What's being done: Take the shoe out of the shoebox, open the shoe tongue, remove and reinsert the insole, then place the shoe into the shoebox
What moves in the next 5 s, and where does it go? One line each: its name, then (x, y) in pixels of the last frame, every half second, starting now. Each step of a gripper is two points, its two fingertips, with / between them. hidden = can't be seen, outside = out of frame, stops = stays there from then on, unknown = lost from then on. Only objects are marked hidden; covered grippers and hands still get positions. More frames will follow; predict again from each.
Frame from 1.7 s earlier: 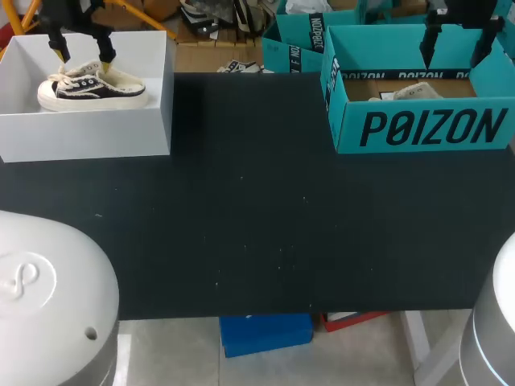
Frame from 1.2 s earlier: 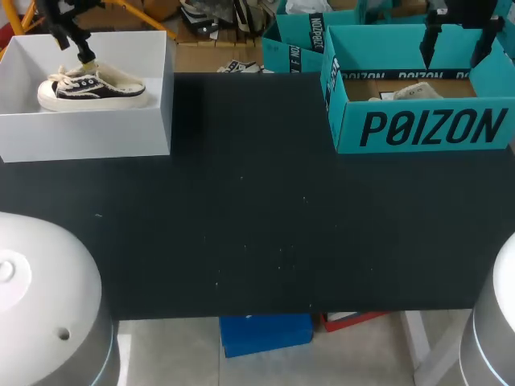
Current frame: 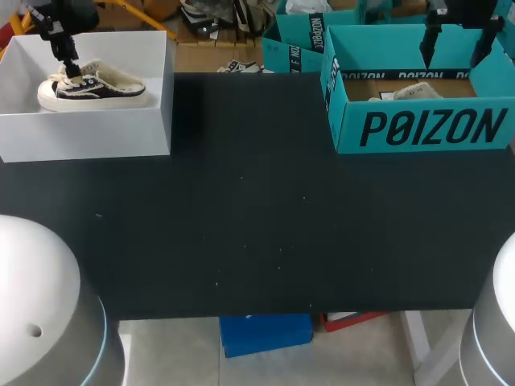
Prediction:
black and white canvas shoe: (93, 88) (93, 88) (93, 88) (93, 88) (93, 88) (93, 89) (88, 80) (85, 61) (107, 50) (150, 63) (180, 105)
robot's left gripper: (75, 62)/(79, 82) (75, 68)/(76, 83) (83, 75)/(83, 88) (90, 84)/(89, 96) (95, 94)/(93, 105) (97, 101)/(97, 106) (94, 92)/(94, 93) (91, 66)/(91, 68) (114, 55)/(115, 56) (162, 68)/(163, 70) (199, 119)/(200, 120)

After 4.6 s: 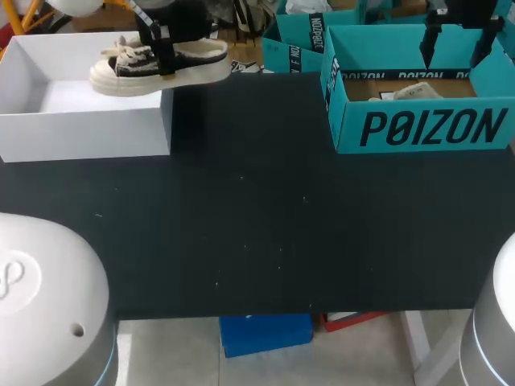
black and white canvas shoe: (159, 67) (185, 114) (211, 154) (221, 171) (226, 182) (227, 184) stops
robot's left gripper: (171, 77)/(171, 78) (201, 128)/(202, 130) (221, 165)/(222, 167) (231, 184)/(232, 185) (235, 190)/(236, 194) (238, 162)/(240, 193) (224, 143)/(229, 176) (190, 130)/(193, 161) (162, 124)/(160, 154) (146, 127)/(143, 158) (145, 128)/(142, 159)

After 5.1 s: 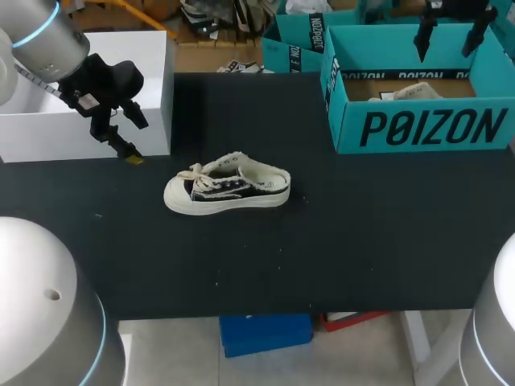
robot's right gripper: (418, 58)/(457, 54) (365, 71)/(394, 54) (364, 83)/(376, 60) (379, 79)/(379, 54) (344, 96)/(342, 70) (303, 124)/(303, 96) (300, 127)/(301, 100) (301, 127)/(301, 100) (300, 127)/(300, 99) (289, 149)/(288, 118) (280, 170)/(280, 138)

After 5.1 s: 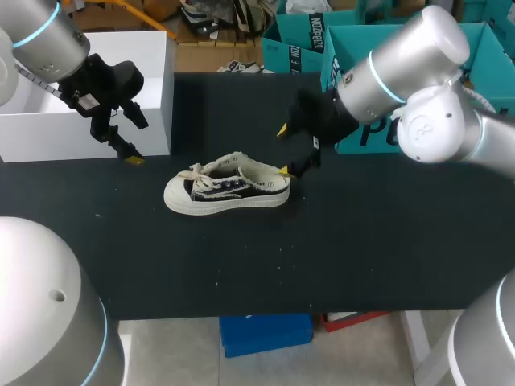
robot's left gripper: (145, 128)/(142, 159) (145, 128)/(142, 159) (145, 128)/(142, 159) (145, 128)/(142, 159) (145, 128)/(142, 159) (145, 128)/(142, 159) (145, 128)/(142, 159) (147, 128)/(150, 158) (164, 133)/(183, 158) (169, 132)/(188, 157) (168, 139)/(201, 157)
robot's right gripper: (279, 174)/(279, 142) (274, 189)/(275, 157) (272, 199)/(273, 168) (270, 203)/(271, 172) (268, 204)/(269, 174) (265, 205)/(266, 176) stops

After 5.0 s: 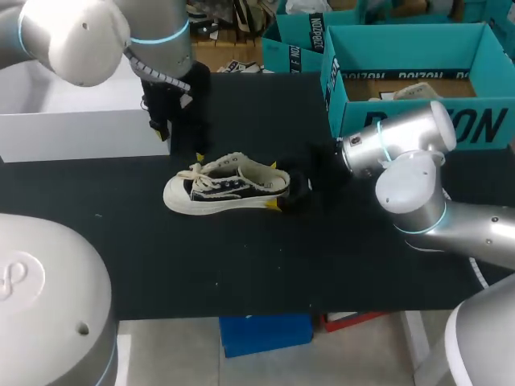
robot's left gripper: (168, 139)/(201, 157) (187, 151)/(227, 158) (211, 161)/(250, 171) (211, 173)/(248, 185) (213, 178)/(241, 189) (224, 178)/(230, 180) (226, 172)/(228, 173) (218, 160)/(220, 160) (202, 159)/(204, 159) (184, 170)/(186, 170) (171, 170)/(189, 174)

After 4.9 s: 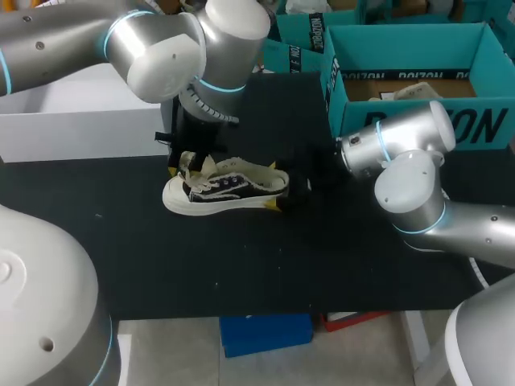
robot's left gripper: (173, 173)/(185, 175) (170, 152)/(208, 162) (193, 132)/(226, 150) (225, 131)/(233, 142) (227, 141)/(227, 141) (229, 144)/(229, 144) (241, 156)/(241, 156) (242, 170)/(242, 170) (243, 181)/(243, 181) (242, 188)/(242, 188) (243, 196)/(243, 196)

